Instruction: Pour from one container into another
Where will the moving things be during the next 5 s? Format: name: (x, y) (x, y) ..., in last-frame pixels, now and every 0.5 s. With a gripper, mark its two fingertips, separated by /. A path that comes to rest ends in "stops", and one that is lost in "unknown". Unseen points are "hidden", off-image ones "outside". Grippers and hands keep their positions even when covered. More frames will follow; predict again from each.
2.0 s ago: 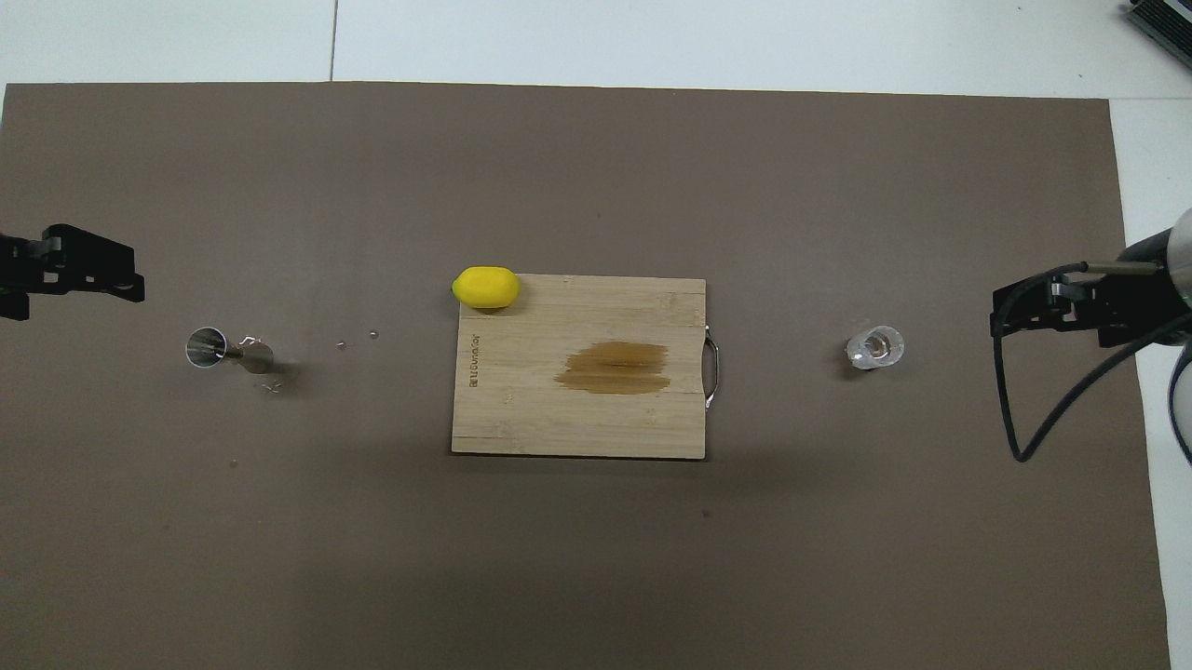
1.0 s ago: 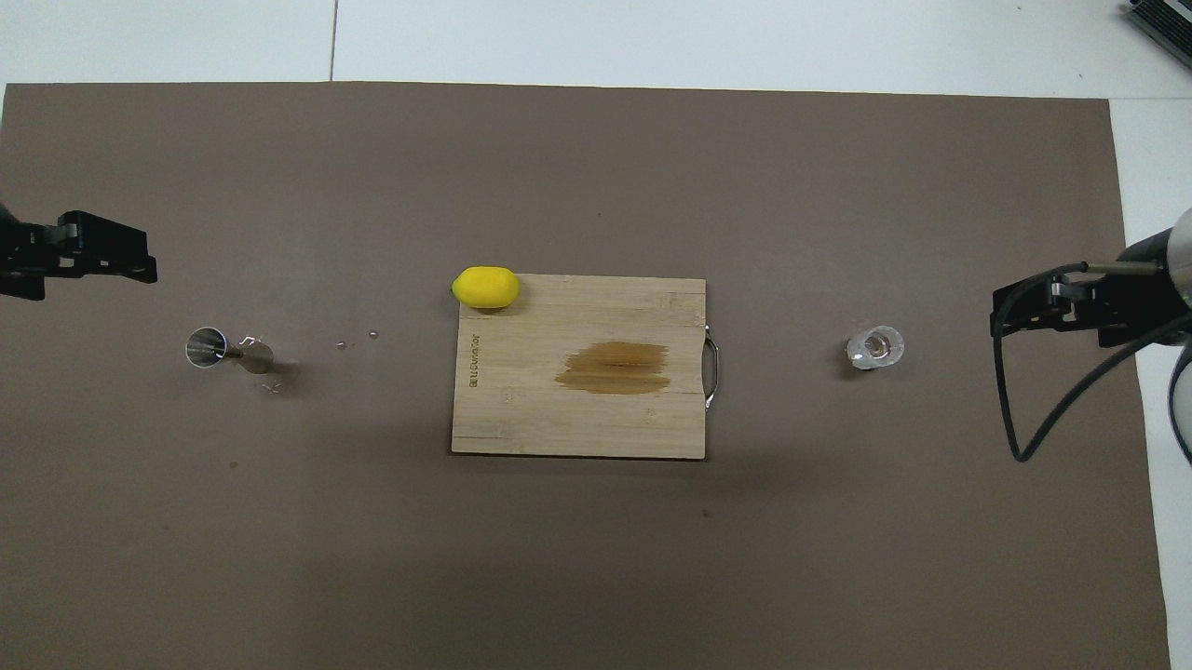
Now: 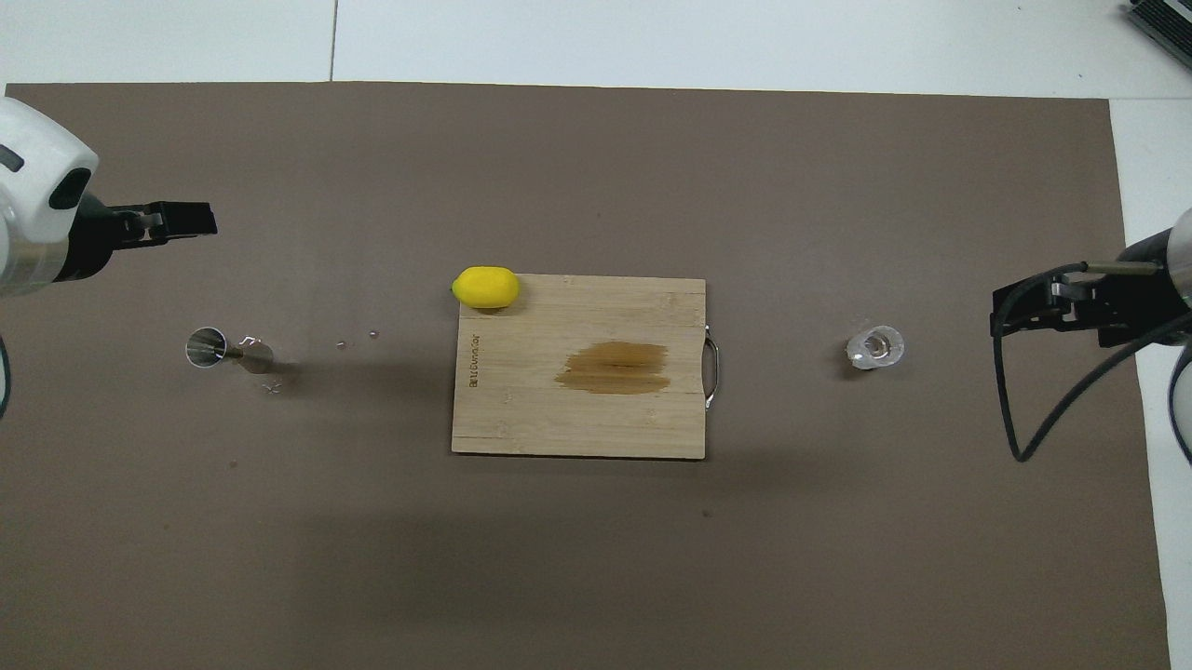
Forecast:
robot's left gripper: (206, 221)/(118, 236) (228, 234)/(142, 247) (254, 279)/(167, 288) (265, 262)/(196, 279) (214, 263)/(157, 265) (130, 301)/(96, 268) (111, 332)/(89, 273) (153, 368)/(137, 296) (164, 395)/(147, 322) (187, 391)/(167, 324) (205, 392)/(185, 326)

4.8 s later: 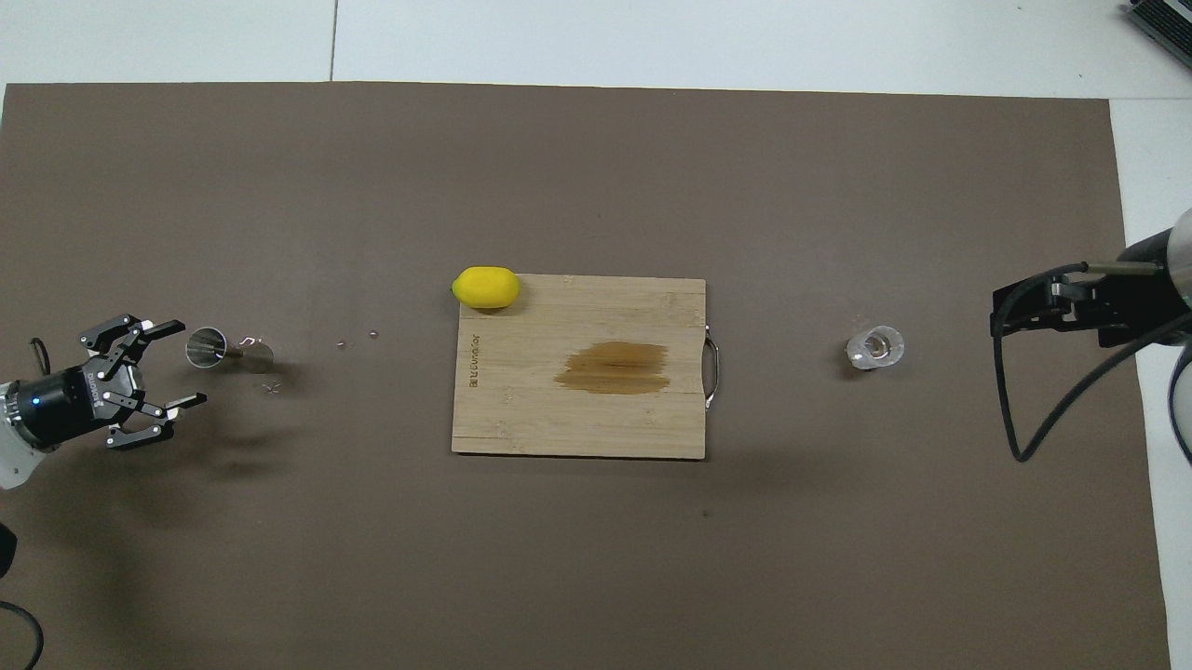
metal jigger: (229, 350) (229, 350) (229, 349) (229, 343) (258, 335) (331, 338) (423, 351) (473, 353) (574, 348) (622, 344) (621, 347)
robot's left gripper: (199, 393)/(179, 327) (214, 384)/(191, 319) (220, 364)/(202, 317) (213, 347)/(198, 312) (232, 342)/(219, 305) (318, 336)/(310, 295) (412, 362)/(408, 318) (526, 352)/(517, 310) (636, 366)/(620, 325) (640, 350)/(624, 312) (639, 354)/(623, 316)
robot's right gripper: (1103, 333)/(1000, 324) (1103, 333)/(1000, 324) (1103, 333)/(1000, 324) (1103, 333)/(1000, 324) (1103, 333)/(1000, 324) (1103, 333)/(1000, 324) (1103, 333)/(1000, 324) (1104, 333)/(1001, 324) (1106, 333)/(1004, 323) (1105, 338)/(1004, 312) (1079, 358)/(990, 306)

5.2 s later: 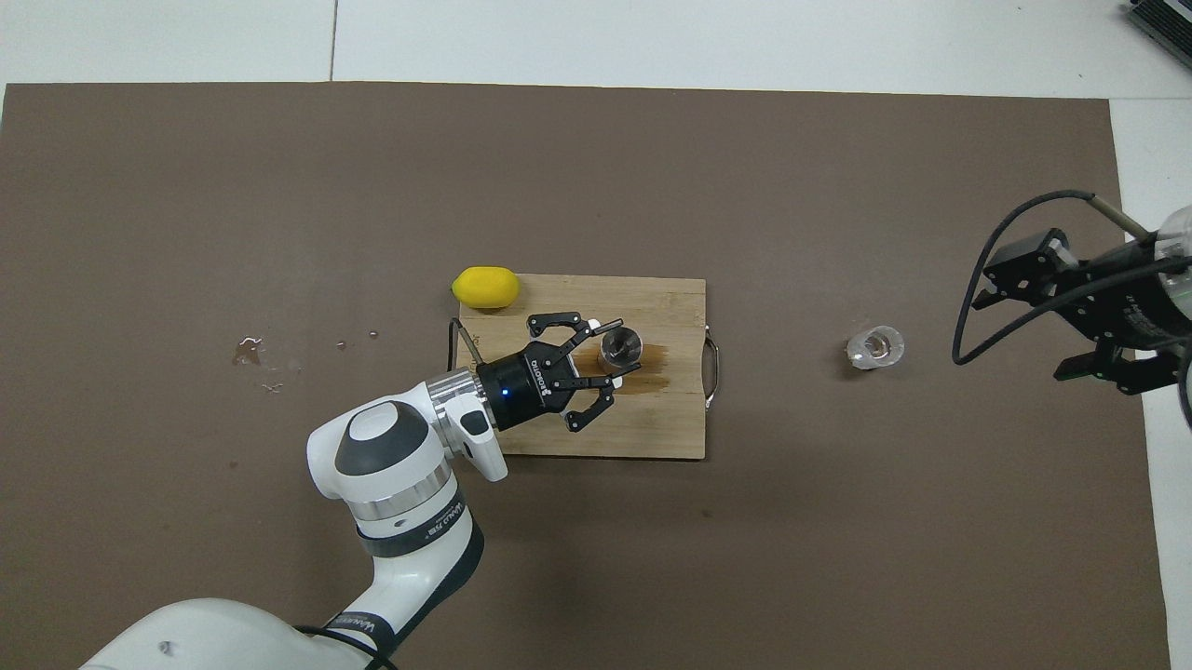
metal jigger: (620, 350) (614, 352) (601, 345) (597, 357) stops
small clear glass: (875, 348) (875, 348) (875, 348) (875, 348) (875, 348) (875, 348) (875, 348) (875, 348) (875, 349) (869, 347) (814, 326)
robot's left gripper: (637, 357)/(622, 320) (624, 362)/(597, 302) (586, 343)/(551, 278) (588, 370)/(556, 305) (547, 408)/(524, 342) (448, 421)/(437, 352) (328, 444)/(334, 376) (251, 436)/(278, 370) (157, 407)/(203, 343) (113, 376)/(169, 302) (115, 376)/(173, 286)
robot's right gripper: (1059, 367)/(984, 300) (1014, 375)/(977, 291) (966, 376)/(949, 301) (957, 387)/(941, 316) (950, 397)/(934, 327) (927, 396)/(913, 331) (909, 389)/(894, 326) (895, 391)/(880, 328) (879, 386)/(865, 327) (875, 368)/(867, 334) (817, 342)/(811, 306)

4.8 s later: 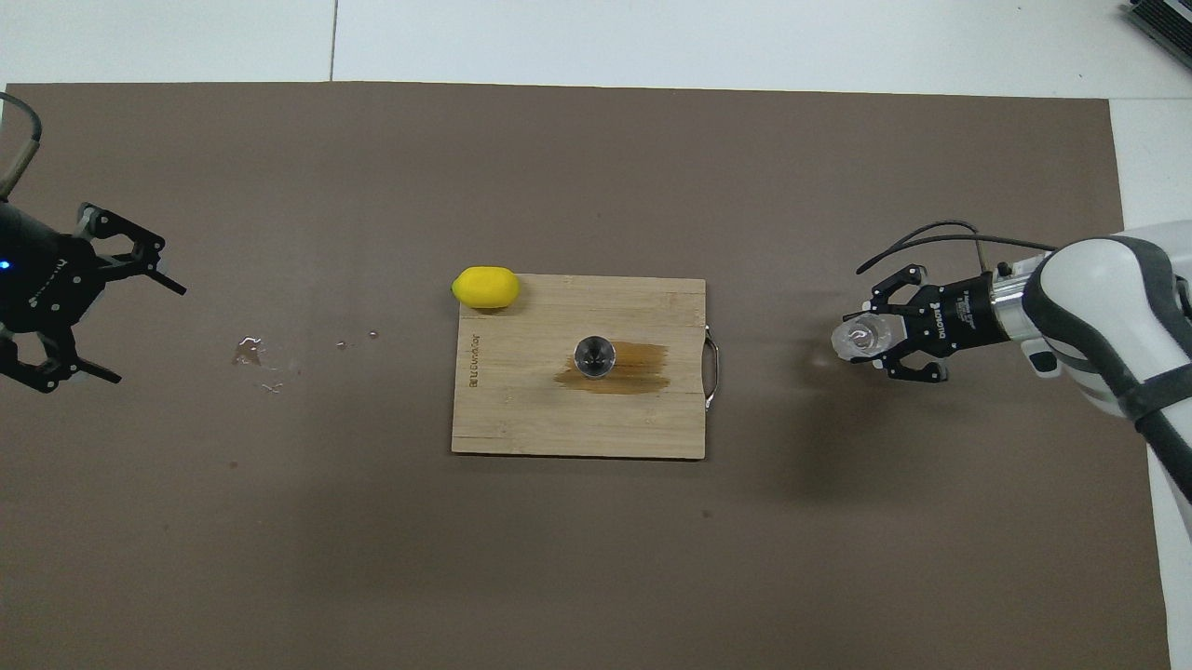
small clear glass: (861, 337) (751, 311) (687, 311) (658, 314) (638, 318) hidden hidden hidden hidden hidden (729, 313)
robot's left gripper: (112, 372)/(172, 292) (132, 396)/(183, 296) (152, 397)/(165, 295) (151, 369)/(85, 306) (152, 342)/(51, 325) (161, 358)/(59, 342) (159, 360)/(58, 344) (155, 349)/(53, 334) (126, 335)/(21, 325) (94, 330)/outside (90, 318)/outside
robot's right gripper: (858, 357)/(850, 321) (740, 332)/(737, 294) (685, 333)/(682, 294) (658, 332)/(654, 293) (647, 332)/(638, 293) (644, 350)/(629, 313) (645, 350)/(626, 315) (644, 349)/(623, 314) (635, 358)/(617, 321) (649, 349)/(640, 309) (723, 334)/(718, 297)

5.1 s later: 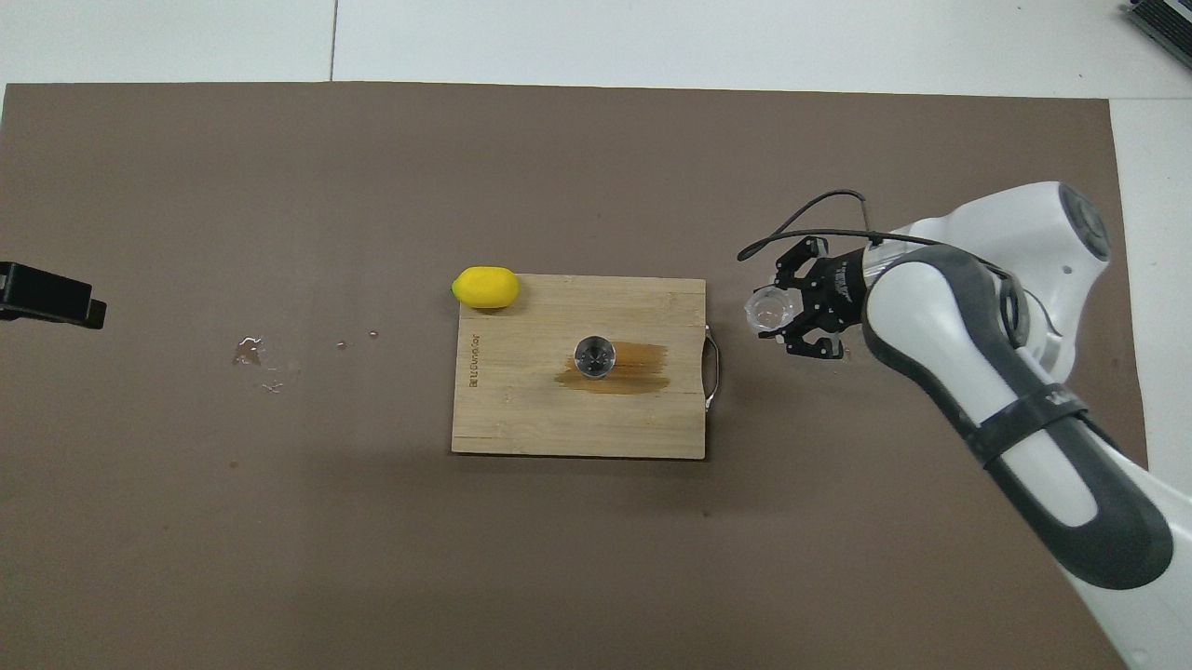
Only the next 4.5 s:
small clear glass: (771, 309) (864, 330) (864, 344) stops
robot's right gripper: (760, 332)/(756, 295) (857, 348)/(853, 313) (859, 363)/(854, 324) (877, 374)/(870, 309) (916, 389)/(889, 323) (929, 372)/(863, 340) (985, 317)/(899, 296) (1061, 315)/(959, 301) (1086, 318)/(982, 320) (1079, 326)/(977, 329)

